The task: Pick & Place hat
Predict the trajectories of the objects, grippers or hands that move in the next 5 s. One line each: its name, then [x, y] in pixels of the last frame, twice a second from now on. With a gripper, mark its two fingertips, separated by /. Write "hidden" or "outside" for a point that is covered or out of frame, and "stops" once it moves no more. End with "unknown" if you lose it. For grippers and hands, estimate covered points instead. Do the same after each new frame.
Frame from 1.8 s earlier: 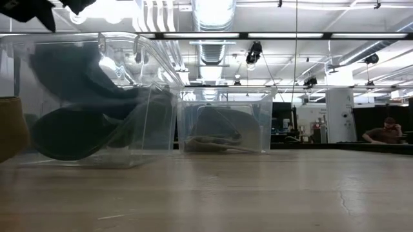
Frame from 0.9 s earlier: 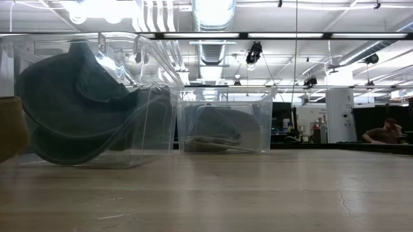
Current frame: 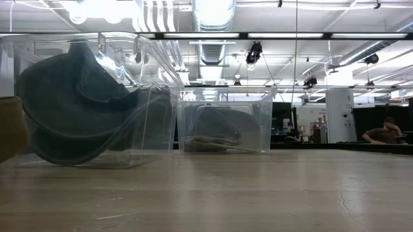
tan cap: hidden hidden hidden hidden hidden [363, 121] [323, 59] [255, 21] [232, 23] [223, 40] [222, 68]
robot's right gripper: outside outside outside outside outside outside outside [301, 3]/[301, 3] [263, 8]/[263, 8] [244, 21]/[244, 21] [241, 53]/[241, 53]

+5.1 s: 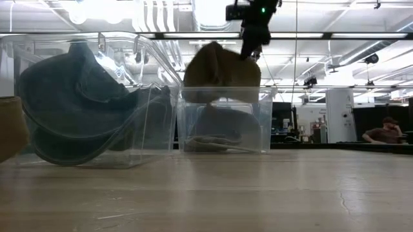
tan cap: [222, 74] [223, 105] [223, 114] [223, 114] [223, 114] [224, 114] [226, 114] [229, 115] [232, 117] stops
clear plastic bin: [225, 119] [225, 119] [225, 119] [225, 119] [225, 119] [225, 119] [227, 119] [231, 119] [235, 119] stops
robot's right gripper: [241, 58]/[241, 58] [241, 81]/[241, 79] [232, 58]/[235, 52] [223, 25]/[226, 27] [235, 73]/[234, 72] [233, 88]/[233, 85] [235, 91]/[235, 91] [240, 96]/[240, 97] [240, 98]/[241, 98] [235, 63]/[238, 65] [227, 14]/[231, 26]

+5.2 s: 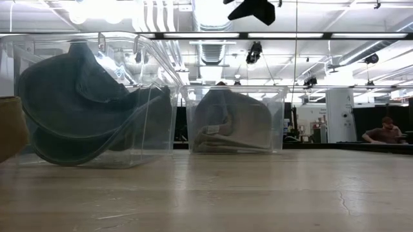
tan cap: [10, 128] [10, 128] [10, 128] [10, 128] [10, 128] [11, 129] [4, 146] hidden hidden hidden hidden
robot's right gripper: [224, 5]/[228, 18] outside/[232, 11] [238, 1]/[238, 14] [249, 10]/[247, 22] [250, 10]/[247, 20] [250, 10]/[248, 19] [250, 11]/[248, 18] [249, 12]/[248, 18] [254, 12]/[252, 17] outside outside

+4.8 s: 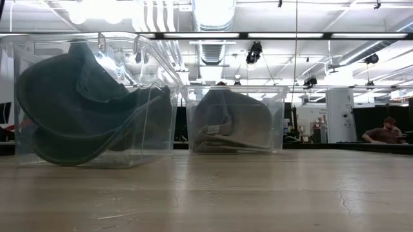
tan cap: hidden hidden hidden hidden hidden hidden [209, 12] [222, 55] [228, 88] [230, 103] [231, 103]
robot's right gripper: outside outside outside outside outside outside outside [243, 37]/[243, 37] [245, 70]/[245, 70] [248, 87]/[248, 87] [251, 78]/[252, 78]

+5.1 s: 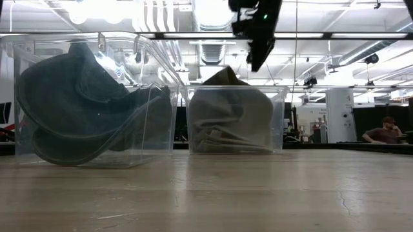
robot's left gripper: outside outside outside [120, 4]/[120, 4] [118, 19]/[118, 19] [103, 19]/[103, 19] [93, 25]/[93, 25] [93, 39]/[93, 39] [94, 48]/[94, 48] stops
robot's right gripper: [252, 75]/[253, 75] [244, 9]/[245, 12] outside outside outside [298, 26]/[298, 26] [312, 33]/[312, 33] [329, 26]/[329, 26] stops

